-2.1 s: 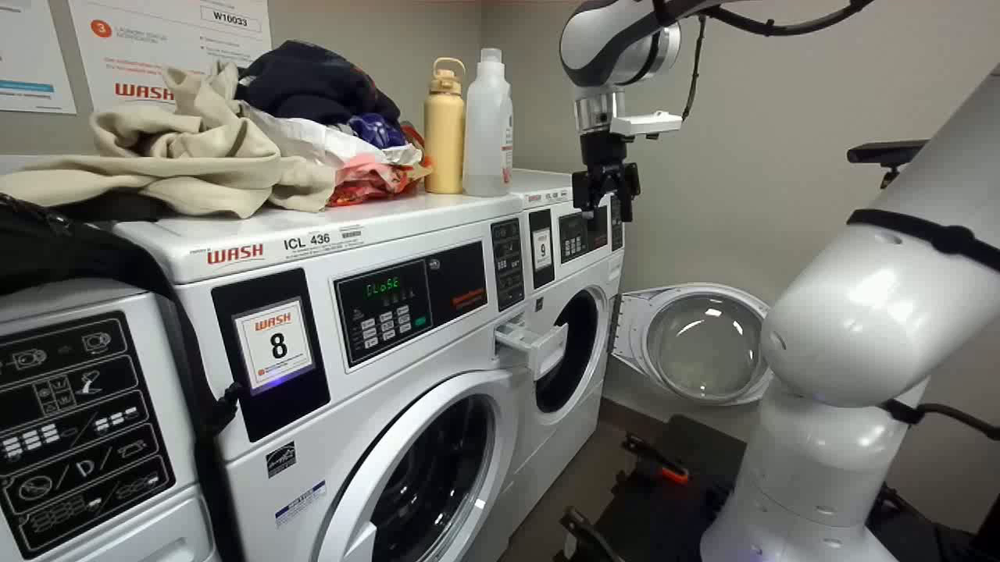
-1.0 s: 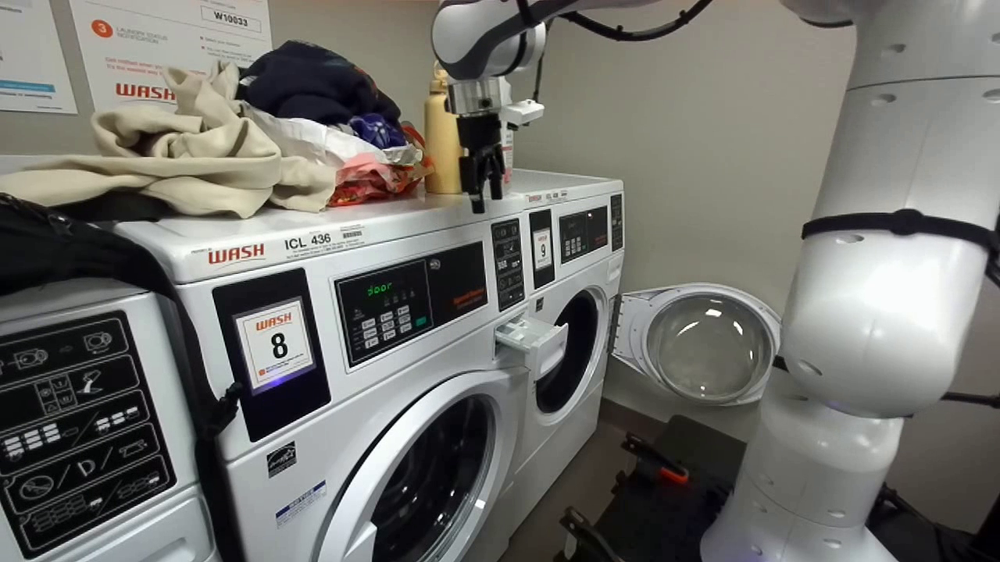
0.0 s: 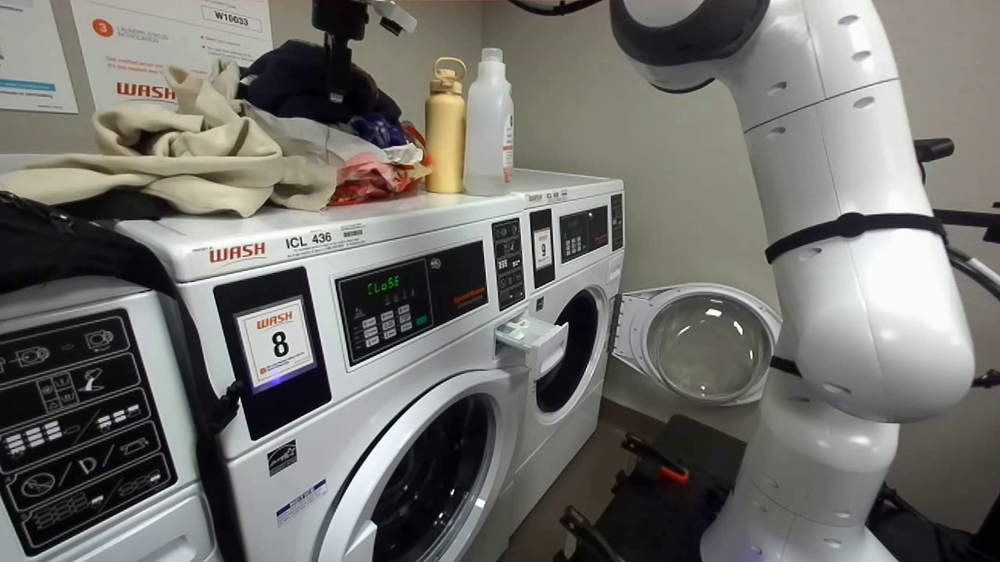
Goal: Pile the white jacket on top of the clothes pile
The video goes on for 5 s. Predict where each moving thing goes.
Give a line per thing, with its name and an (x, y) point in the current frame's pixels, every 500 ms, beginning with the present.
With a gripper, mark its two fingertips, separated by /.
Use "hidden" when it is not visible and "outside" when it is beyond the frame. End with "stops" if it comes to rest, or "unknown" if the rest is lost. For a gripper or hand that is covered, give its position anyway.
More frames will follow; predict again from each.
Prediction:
white jacket: (187, 159) (185, 161) (184, 161) (183, 162) (180, 165) (180, 165) (180, 165) (177, 155) (172, 133) (166, 110) (179, 87)
gripper: (330, 102)/(335, 116) (274, 120)/(283, 135) (239, 98)/(252, 115) (217, 110)/(235, 127) (214, 180)/(240, 192) (217, 187)/(242, 198) (224, 194)/(234, 198) (227, 193)/(230, 194) (217, 146)/(219, 148) (220, 72)/(220, 74) (231, 15)/(228, 16)

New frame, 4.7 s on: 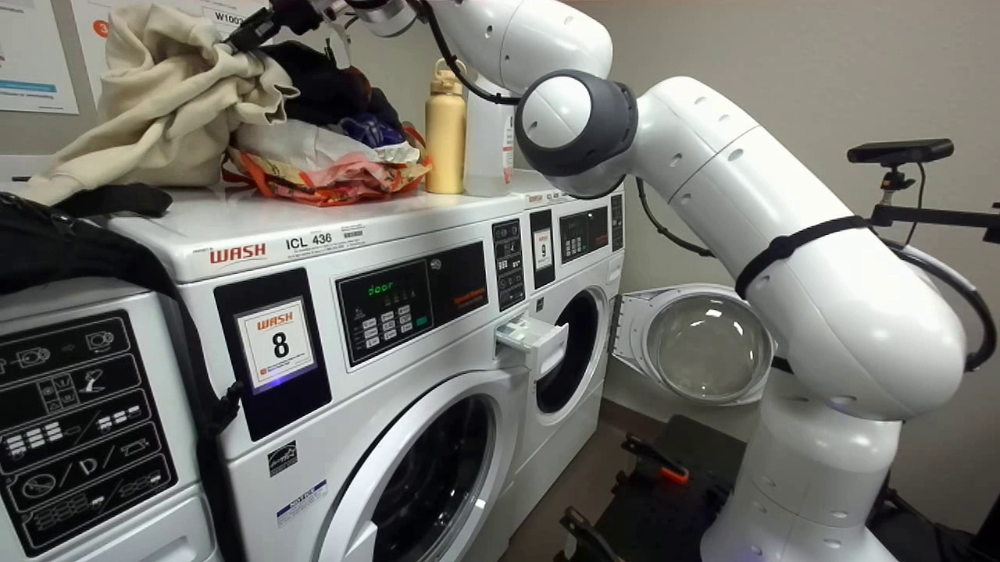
white jacket: (164, 103) (187, 80) (212, 56) (253, 34) (284, 35) (296, 41) (301, 46) (305, 50) stops
gripper: (220, 52)/(219, 54) outside/(240, 0) outside outside outside (388, 33)/(386, 36) (409, 62)/(402, 71) (417, 63)/(400, 86) (419, 46)/(399, 72) (429, 23)/(409, 50) (448, 4)/(431, 31)

